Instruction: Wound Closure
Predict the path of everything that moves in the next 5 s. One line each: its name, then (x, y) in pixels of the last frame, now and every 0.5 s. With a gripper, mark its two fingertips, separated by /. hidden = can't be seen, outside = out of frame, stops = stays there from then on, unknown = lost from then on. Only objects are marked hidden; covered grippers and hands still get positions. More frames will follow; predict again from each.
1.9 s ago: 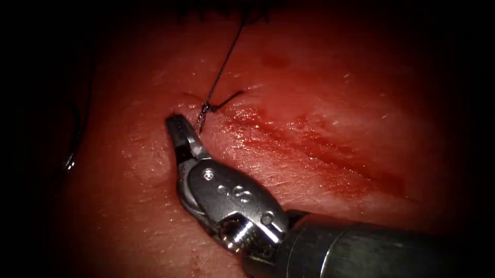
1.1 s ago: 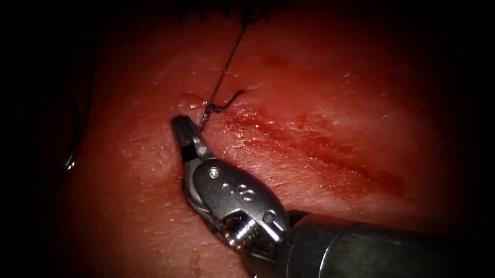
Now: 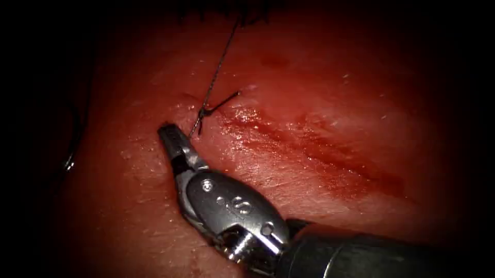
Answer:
long black thread piece: (225, 52) (223, 53) (220, 53) (217, 53) (219, 53) (218, 53) (217, 53) (232, 51) (279, 35) (333, 61) (396, 88)
short black thread piece: (190, 136) (205, 141) (206, 139) (212, 130) (214, 140) (215, 143) (214, 143) (213, 150) stops
right gripper: (162, 129)/(171, 124) (124, 179)/(175, 139) (191, 239)/(242, 176) (211, 117)/(260, 72) (186, 96)/(230, 59) (160, 84)/(203, 51) (147, 82)/(187, 49) (161, 62)/(174, 49) (233, 74)/(265, 43) (364, 99)/(395, 65) outside

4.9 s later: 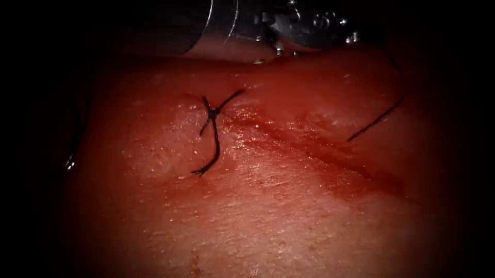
long black thread piece: (394, 93) (401, 69) (319, 66) (208, 99) (217, 108) (218, 108) (218, 108) (218, 108) (222, 110) (223, 111) (217, 112)
short black thread piece: (213, 152) (213, 152) (213, 152) (213, 152) (213, 152) (213, 152) (213, 150) (192, 136) (183, 129) (184, 131) (184, 133)
left gripper: (402, 8)/(401, 69) (394, 4)/(394, 67) (272, 19)/(293, 117) (169, 46)/(182, 163) (146, 111)/(148, 227) (176, 126)/(181, 215) (203, 142)/(204, 171) (185, 137)/(185, 152) (173, 133)/(173, 144) (175, 137)/(175, 147) (177, 137)/(177, 147)
right gripper: outside outside outside outside (427, 89)/(457, 46) (410, 90)/(441, 44) (350, 90)/(383, 35) (234, 122)/(262, 58) (190, 158)/(204, 98) (173, 145)/(179, 88) (149, 140)/(153, 94)

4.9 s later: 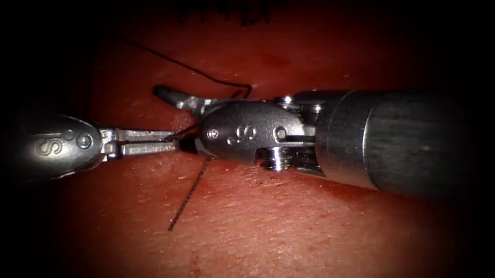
short black thread piece: (184, 132) (182, 139) (184, 98) (188, 25) (212, 36) (237, 47) (235, 49) (209, 41) (250, 50) (291, 59) (399, 155)
left gripper: (177, 136)/(177, 146) (178, 141)/(178, 152) (178, 100)/(178, 110) (178, 28)/(176, 36) (197, 22)/(201, 45) (217, 15)/(226, 54) (211, 9)/(223, 52) (185, 5)/(196, 40) (222, 11)/(237, 55) (259, 17)/(278, 69) (378, 100)/(391, 164)
right gripper: (151, 142)/(155, 90) (143, 133)/(145, 112) (181, 115)/(188, 86) (249, 91)/(267, 26) (281, 82)/(306, 21) (313, 73)/(344, 15) (326, 69)/(361, 13) (316, 74)/(350, 16) (328, 83)/(358, 24) (340, 92)/(367, 32) outside

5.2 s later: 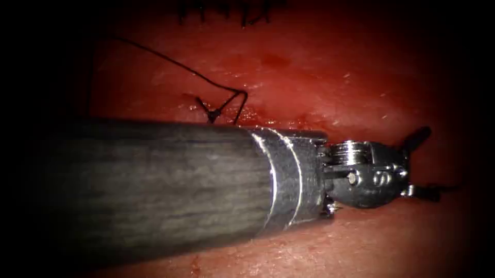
curved suture needle: (73, 139) (73, 139) (73, 139) (73, 139) (73, 139) (73, 139) (73, 139) (89, 134) (110, 129) (238, 116) (317, 112)
short black thread piece: (445, 188) (440, 225) (433, 228) (430, 230) (440, 228) (444, 227) stops
black needle thread: (88, 97) (88, 97) (88, 97) (88, 97) (88, 97) (88, 97) (88, 97) (117, 98) (147, 96) (254, 96) (323, 100)
left gripper: (428, 130)/(439, 196) (417, 168)/(425, 239) (386, 142)/(395, 223) (344, 123)/(356, 215) (261, 134)/(273, 237) (114, 132)/(125, 206) (53, 141)/(56, 182) (75, 157)/(74, 176) (90, 159)/(89, 169) (211, 141)/(215, 157) (286, 133)/(294, 153)
right gripper: outside (452, 221)/(455, 210) (429, 216)/(433, 208) (408, 207)/(415, 195) (394, 183)/(414, 136) (340, 167)/(365, 101) (307, 165)/(330, 95) (305, 167)/(328, 97) (303, 169)/(325, 98) (346, 165)/(359, 112) (368, 160)/(381, 118)

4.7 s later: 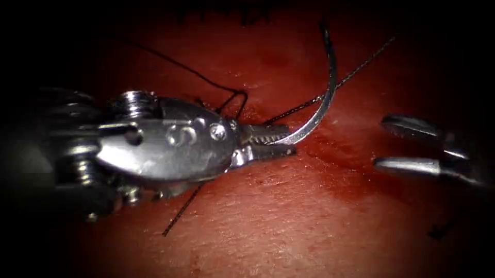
curved suture needle: (319, 108) (315, 114) (311, 120) (307, 125) (301, 123) (296, 121) (307, 113) (331, 97) (338, 87) (340, 79) (340, 73)
black needle thread: (321, 97) (324, 102) (327, 108) (327, 112) (319, 111) (310, 110) (302, 111) (291, 116) (274, 125) (307, 131) (375, 134)
left gripper: (288, 130)/(296, 150) (285, 136)/(293, 156) (281, 142)/(290, 161) (277, 146)/(287, 165) (273, 141)/(282, 160) (269, 136)/(278, 154) (268, 124)/(291, 185) (246, 98)/(284, 214) (187, 69)/(204, 160) (212, 116)/(221, 187) (293, 214)/(302, 267)
right gripper: (374, 162)/(382, 120) (363, 158)/(381, 116) (352, 153)/(380, 112) (340, 144)/(373, 105) (321, 114)/(344, 87) (301, 84)/(315, 68) (304, 59)/(311, 51) (329, 46)/(336, 38) (338, 37)/(346, 28) (347, 27)/(355, 18) (355, 17)/(364, 7)

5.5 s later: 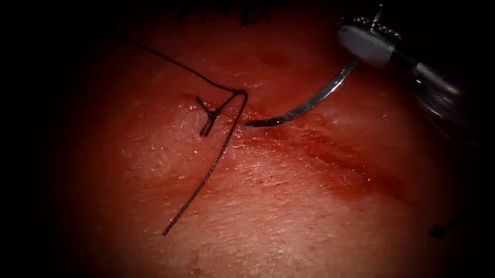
curved suture needle: (333, 83) (311, 104) (291, 117) (269, 116) (258, 113) (253, 113) (250, 109) (247, 103) (248, 101) (253, 106) (255, 107)
black needle thread: hidden (435, 147) (413, 146) (399, 142) (392, 140) (390, 139) (384, 139) (376, 139) stops
left gripper: outside outside (250, 79)/(292, 190) (221, 85)/(241, 142) (245, 91)/(256, 134) (257, 101)/(267, 134) (263, 105)/(272, 128) (266, 102)/(271, 115) (271, 102)/(272, 109) (276, 106)/(277, 113) (278, 106)/(279, 113)
right gripper: (339, 32)/(346, 22) (314, 48)/(322, 36) (292, 58)/(300, 43) (266, 57)/(274, 36) (255, 54)/(264, 32) (249, 55)/(258, 33) (240, 61)/(258, 28) (231, 69)/(263, 19) (227, 65)/(260, 18) (231, 50)/(246, 30) (234, 52)/(246, 36)

